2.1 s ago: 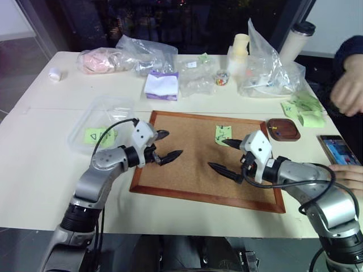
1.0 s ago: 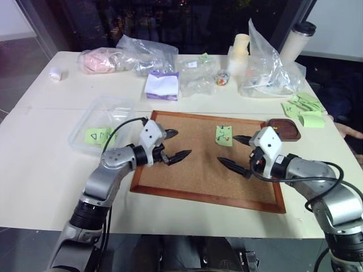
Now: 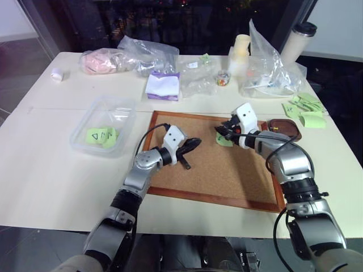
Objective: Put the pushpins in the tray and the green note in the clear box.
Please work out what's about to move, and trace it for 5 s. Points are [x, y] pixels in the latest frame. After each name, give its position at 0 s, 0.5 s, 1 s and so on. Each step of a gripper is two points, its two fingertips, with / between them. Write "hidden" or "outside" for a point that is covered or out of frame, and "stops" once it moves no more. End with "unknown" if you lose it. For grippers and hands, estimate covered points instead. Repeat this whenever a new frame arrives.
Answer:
right gripper: [222, 123]/[214, 128] [220, 124]/[217, 126] [221, 125]/[219, 126] [257, 124]/[255, 125] [286, 123]/[282, 126] [283, 124]/[272, 128] [263, 124]/[250, 127] [231, 136]/[224, 139] [224, 137]/[218, 140] stops

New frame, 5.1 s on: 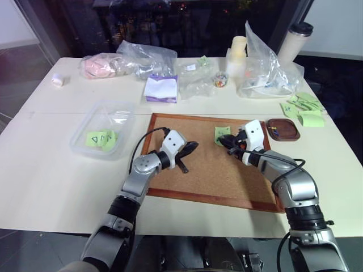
red pushpin: hidden [226, 139] hidden hidden hidden hidden hidden hidden hidden [288, 132] [288, 132]
right gripper: [223, 135]/[218, 138] [226, 129]/[221, 131] [228, 129]/[223, 131] [227, 135]/[222, 137] [226, 136]/[223, 139] [232, 128]/[230, 130] [250, 125]/[248, 127] [269, 121]/[266, 124] [265, 123]/[257, 128] [229, 134]/[209, 143] [223, 134]/[212, 138]

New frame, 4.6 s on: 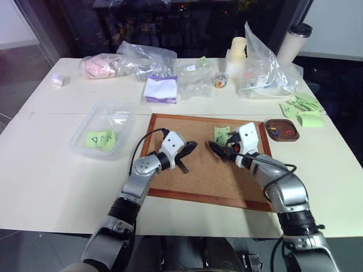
green note: [223, 137] [222, 137] [223, 136] [223, 130] [220, 138] [214, 143] [215, 142] [214, 141] [215, 142] [212, 143] [223, 133]
left gripper: [196, 142]/[198, 143] [196, 142]/[197, 143] [197, 142]/[199, 144] [198, 143]/[200, 144] [196, 139]/[200, 143] [195, 135]/[206, 140] [205, 134]/[210, 137] [214, 135]/[213, 136] [213, 137]/[213, 138] [209, 136]/[209, 137] [222, 125]/[221, 126]
right gripper: [227, 134]/[209, 141] [221, 134]/[213, 138] [219, 136]/[214, 138] [216, 131]/[214, 133] [213, 142]/[210, 143] [205, 148]/[203, 150] [205, 147]/[204, 149] [206, 146]/[204, 148] [208, 145]/[206, 147] [223, 126]/[221, 129] [281, 105]/[279, 107]

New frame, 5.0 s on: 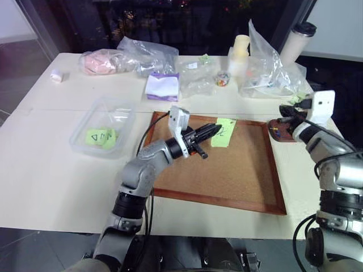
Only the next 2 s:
green note: [223, 133] [213, 130] [186, 123] [147, 112] [113, 108]
left gripper: [222, 125]/[221, 126] [212, 122]/[211, 124] [184, 115]/[183, 117] [144, 105]/[144, 107] [109, 101]/[108, 103]
right gripper: [281, 105]/[279, 107] [276, 116]/[272, 120] [258, 121]/[251, 130] [233, 123]/[221, 138] [221, 123]/[206, 141]

